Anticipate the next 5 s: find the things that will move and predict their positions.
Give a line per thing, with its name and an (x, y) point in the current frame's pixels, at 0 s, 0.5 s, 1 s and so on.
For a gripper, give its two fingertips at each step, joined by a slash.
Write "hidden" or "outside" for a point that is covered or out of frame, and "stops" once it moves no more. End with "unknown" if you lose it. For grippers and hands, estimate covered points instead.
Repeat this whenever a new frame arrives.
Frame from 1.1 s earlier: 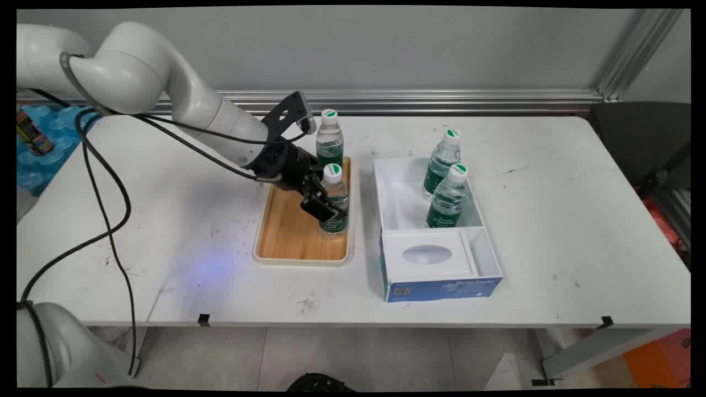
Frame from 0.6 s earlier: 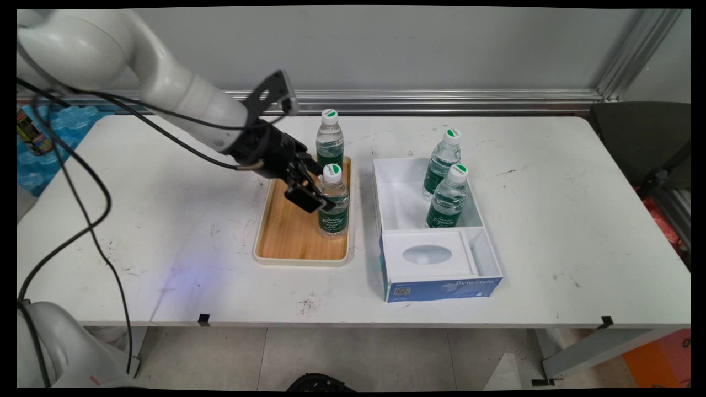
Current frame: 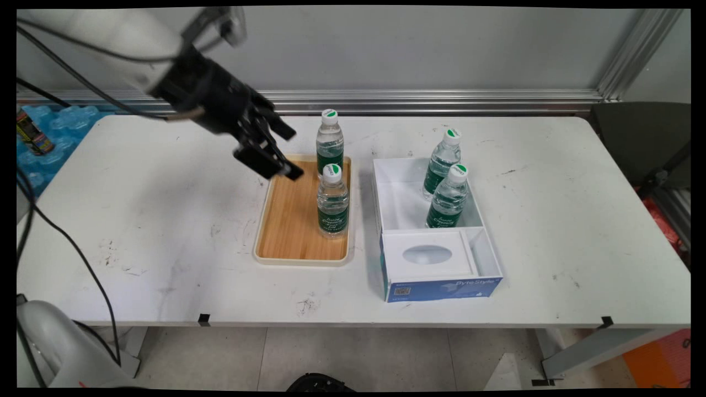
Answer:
water bottle with green label: (441, 164) (441, 164) (441, 164) (441, 164) (441, 164) (441, 164) (442, 164) (446, 149) (450, 119) (445, 85) (408, 57)
black robot gripper: (298, 174)/(291, 136) (323, 125)/(313, 88) (379, 114)/(368, 79) (414, 131)/(405, 99) (432, 156)/(427, 125) (443, 170)/(440, 143) (448, 170)/(445, 149) (454, 155)/(450, 135) (460, 126)/(455, 103) (458, 92)/(451, 66) (424, 60)/(416, 33)

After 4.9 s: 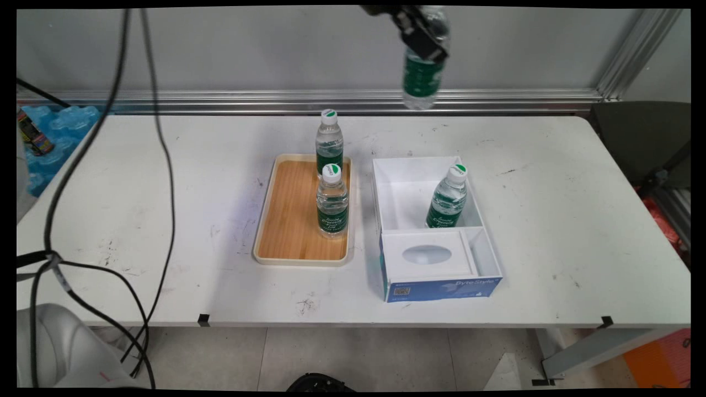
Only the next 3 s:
water bottle with green label: (426, 55) (357, 62) (296, 72) (281, 102) (279, 131) (288, 153) (295, 161)
black robot gripper: (442, 58)/(435, 32) (371, 65)/(364, 37) (308, 75)/(300, 47) (293, 106)/(287, 81) (289, 137)/(284, 115) (298, 158)/(293, 138) (302, 167)/(297, 147)

